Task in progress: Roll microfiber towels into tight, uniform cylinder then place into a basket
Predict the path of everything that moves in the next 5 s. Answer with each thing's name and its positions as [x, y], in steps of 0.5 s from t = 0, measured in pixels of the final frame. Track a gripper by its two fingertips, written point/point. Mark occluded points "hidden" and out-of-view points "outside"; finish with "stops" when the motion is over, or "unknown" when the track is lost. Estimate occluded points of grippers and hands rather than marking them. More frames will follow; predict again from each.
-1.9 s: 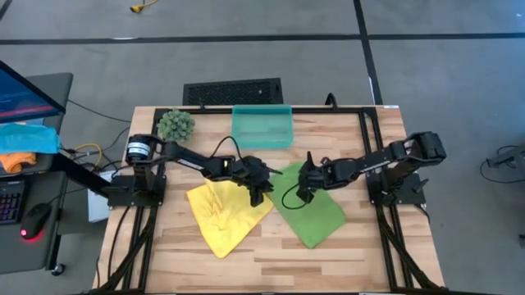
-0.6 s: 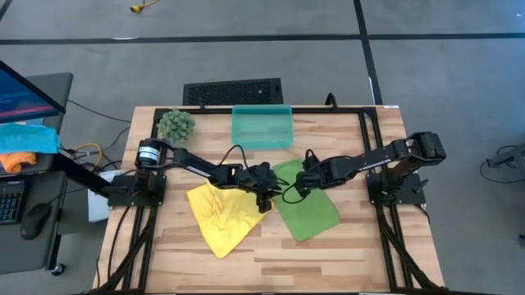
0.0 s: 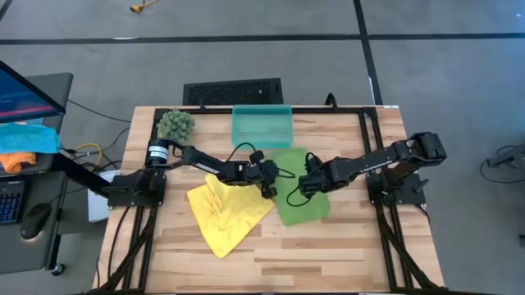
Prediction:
yellow microfiber towel: [228, 209] [228, 209] [228, 209] [228, 209] [228, 209] [227, 209] [227, 209] [227, 209] [219, 203] [206, 193] [206, 193]
robot's left gripper: [276, 171]/[277, 174] [279, 177]/[280, 181] [289, 204]/[288, 207] [281, 216]/[280, 219] [268, 221]/[267, 224] [265, 223]/[263, 226] [264, 223]/[262, 227] [248, 211]/[247, 215] [230, 197]/[231, 200] [216, 180]/[217, 183] [251, 198]/[251, 201]
robot's right gripper: [314, 176]/[318, 173] [314, 178]/[318, 174] [314, 179]/[318, 175] [314, 180]/[318, 176] [314, 175]/[319, 171] [314, 173]/[319, 169] [311, 192]/[314, 186] [311, 202]/[314, 196] [309, 196]/[313, 190] [309, 197]/[313, 190] [314, 213]/[315, 206]

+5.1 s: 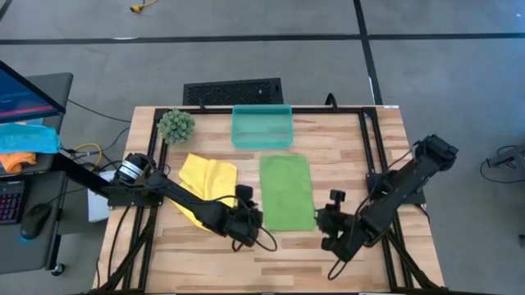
green microfiber towel: [288, 193] [288, 193] [288, 193] [288, 193] [288, 193] [288, 193] [284, 192] [287, 195] [290, 199] [288, 203] [286, 207]
robot's left gripper: [258, 203]/[257, 207] [267, 220]/[266, 224] [270, 217]/[268, 228] [270, 221]/[267, 232] [275, 226]/[272, 236] [274, 220]/[272, 229] [274, 226]/[274, 226] [272, 224]/[272, 224] [265, 227]/[265, 227] [264, 232]/[264, 232] [264, 233]/[264, 233]
robot's right gripper: [314, 217]/[316, 210] [316, 230]/[317, 223] [312, 235]/[313, 224] [310, 230]/[310, 218] [312, 224]/[313, 212] [310, 222]/[311, 211] [309, 214]/[310, 212] [310, 222]/[310, 221] [306, 237]/[306, 237] [306, 241]/[306, 239] [305, 244]/[305, 241]

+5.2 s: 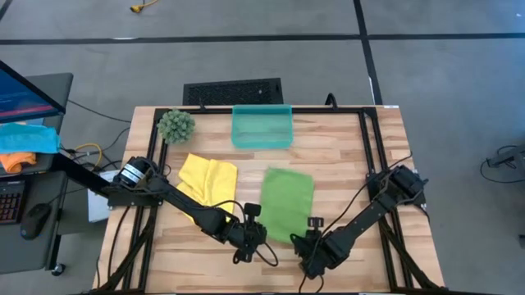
green microfiber towel: [285, 208] [285, 208] [285, 208] [285, 208] [284, 207] [283, 207] [283, 217] [280, 223] [282, 218] stops
robot's left gripper: [264, 233]/[264, 233] [264, 233]/[264, 233] [265, 228]/[265, 228] [263, 228]/[264, 228] [263, 228]/[263, 228] [260, 230]/[260, 230] [255, 240]/[255, 240] [258, 233]/[258, 233] [260, 205]/[261, 205] [263, 197]/[263, 197] [264, 197]/[264, 197]
robot's right gripper: [306, 247]/[307, 239] [313, 243]/[313, 232] [305, 255]/[305, 243] [301, 252]/[300, 239] [301, 244]/[301, 239] [304, 241]/[304, 241] [303, 255]/[303, 255] [302, 256]/[302, 255] [305, 228]/[305, 228] [306, 223]/[306, 223] [307, 221]/[307, 221]

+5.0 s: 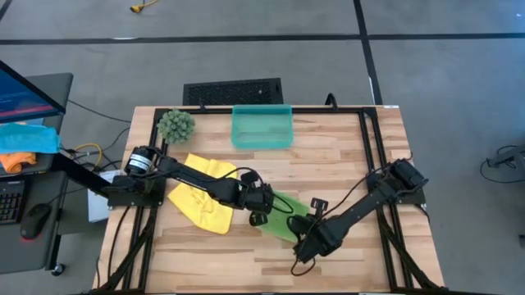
robot's left gripper: [264, 197]/[264, 197] [264, 195]/[264, 198] [263, 196]/[263, 202] [267, 207]/[267, 212] [269, 208]/[269, 213] [267, 211]/[266, 216] [267, 205]/[267, 210] [266, 212]/[266, 217] [268, 216]/[267, 221] [257, 206]/[257, 212] [247, 192]/[248, 198]
robot's right gripper: [307, 221]/[307, 221] [307, 222]/[307, 220] [307, 220]/[309, 212] [314, 226]/[316, 218] [295, 234]/[296, 228] [294, 236]/[295, 234] [300, 234]/[300, 233] [306, 233]/[306, 232] [312, 225]/[313, 224] [322, 205]/[322, 204] [327, 185]/[328, 184]

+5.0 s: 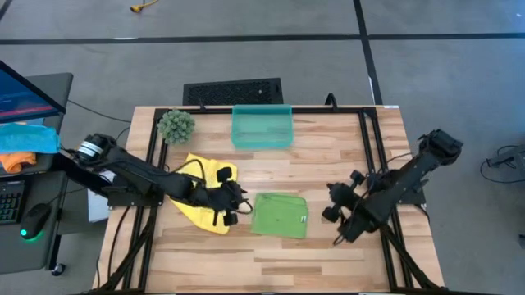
robot's left gripper: [247, 192]/[248, 198] [250, 190]/[250, 195] [248, 190]/[249, 199] [253, 195]/[254, 205] [260, 193]/[262, 202] [262, 197]/[263, 204] [262, 203]/[262, 205] [262, 203]/[262, 203] [262, 201]/[262, 201] [260, 204]/[259, 204] [259, 205]/[259, 205]
robot's right gripper: [327, 185]/[328, 184] [315, 194]/[316, 194] [307, 202]/[310, 198] [300, 207]/[306, 198] [297, 206]/[302, 198] [300, 203]/[301, 202] [299, 207]/[299, 207] [301, 205]/[301, 205] [300, 207]/[300, 206] [301, 208]/[301, 208] [302, 215]/[302, 215]

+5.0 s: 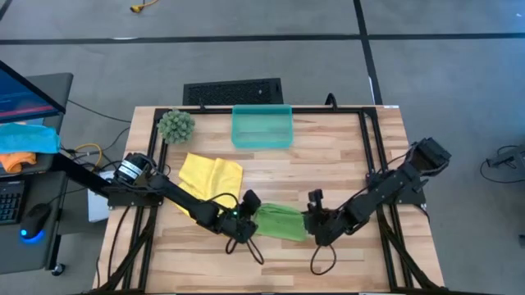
robot's left gripper: [259, 205]/[259, 205] [257, 216]/[257, 216] [251, 212]/[251, 212] [249, 205]/[249, 205] [267, 212]/[267, 213] [266, 219]/[266, 219] [266, 217]/[266, 217] [262, 221]/[262, 221] stops
robot's right gripper: [302, 215]/[302, 215] [300, 217]/[300, 216] [300, 219]/[299, 219] [299, 219]/[299, 219] [299, 219]/[299, 219] [300, 219]/[300, 219] [300, 218]/[300, 218] [300, 218]/[300, 217] [306, 225]/[305, 218] [298, 213]/[300, 205] [295, 220]/[295, 216]

